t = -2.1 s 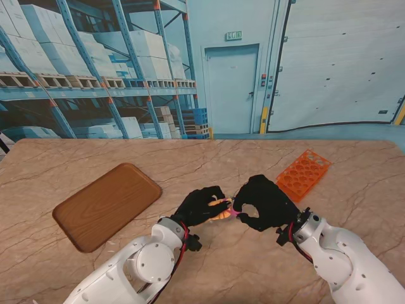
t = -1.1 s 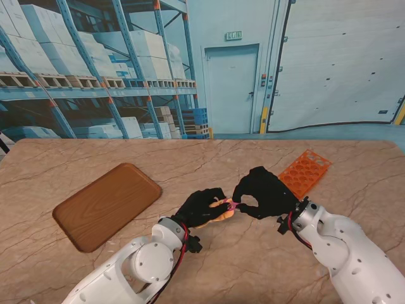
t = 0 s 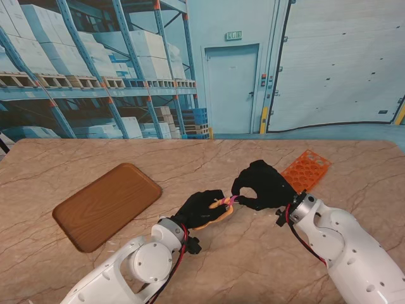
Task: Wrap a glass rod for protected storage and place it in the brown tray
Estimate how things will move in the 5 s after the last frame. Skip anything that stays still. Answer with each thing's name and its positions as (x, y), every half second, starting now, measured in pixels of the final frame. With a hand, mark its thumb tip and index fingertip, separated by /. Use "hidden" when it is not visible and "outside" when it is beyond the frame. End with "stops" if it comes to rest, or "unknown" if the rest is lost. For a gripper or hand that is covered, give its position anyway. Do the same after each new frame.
left robot hand: (228, 206)/(224, 200) (229, 208)/(225, 201) (229, 208)/(225, 201) (229, 209)/(224, 201) (228, 209)/(224, 201) (229, 209)/(224, 201) (230, 210)/(225, 201) (233, 210)/(226, 200) (235, 210)/(226, 200) (235, 202)/(225, 199) (231, 198)/(225, 198)
right robot hand: (235, 199)/(235, 194) (235, 198)/(234, 193) (233, 197)/(232, 193) (231, 196)/(230, 192) (230, 195)/(229, 191) (230, 193)/(229, 189) (231, 193)/(230, 189) (231, 194)/(229, 190) (230, 195)/(227, 191) stops

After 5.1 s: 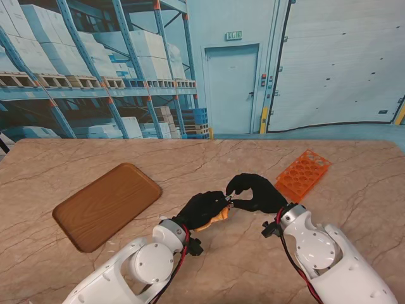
glass rod wrapped in orange cloth: (208, 215) (208, 215) (208, 215) (206, 213) (204, 212) (203, 212) (203, 212) (203, 212) (202, 212) (199, 209) (180, 195)
pink tie: (227, 201) (227, 200) (226, 200) (224, 196) (223, 195) (221, 195) (219, 196) (218, 196) (216, 196) (213, 194) (193, 180)
left robot hand: (230, 198)/(225, 198) (226, 201)/(227, 196) (225, 202)/(232, 197) (222, 199)/(231, 191) (221, 201)/(225, 190) (222, 202)/(223, 191) (227, 200)/(222, 192) (227, 199)/(223, 193) (222, 201)/(226, 195) (219, 198)/(224, 193) (205, 184)/(203, 180)
right robot hand: (230, 203)/(227, 194) (231, 204)/(229, 194) (233, 204)/(228, 187) (237, 200)/(232, 182) (233, 199)/(229, 186) (228, 197)/(224, 189) (226, 196)/(221, 190) (227, 199)/(221, 190) (230, 200)/(224, 188) (238, 193)/(233, 179) (235, 191)/(232, 174)

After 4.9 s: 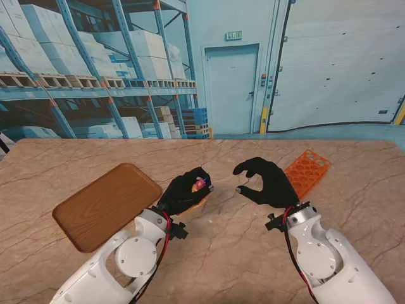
glass rod wrapped in orange cloth: (187, 198) (152, 180) (125, 177) (112, 183) (103, 189) (99, 198) stops
pink tie: (200, 183) (167, 166) (140, 165) (127, 172) (117, 177) (115, 187) (113, 189) (115, 190) hidden hidden hidden
left robot hand: (212, 187)/(209, 184) (177, 170)/(175, 166) (146, 168)/(145, 163) (132, 175)/(131, 169) (121, 181)/(120, 174) (119, 191)/(118, 184) (119, 194)/(116, 183) (127, 193)/(115, 173) (135, 184)/(123, 163) (152, 188)/(145, 164) (170, 194)/(168, 167)
right robot hand: (237, 189)/(234, 173) (228, 199)/(224, 177) (225, 201)/(222, 177) stops

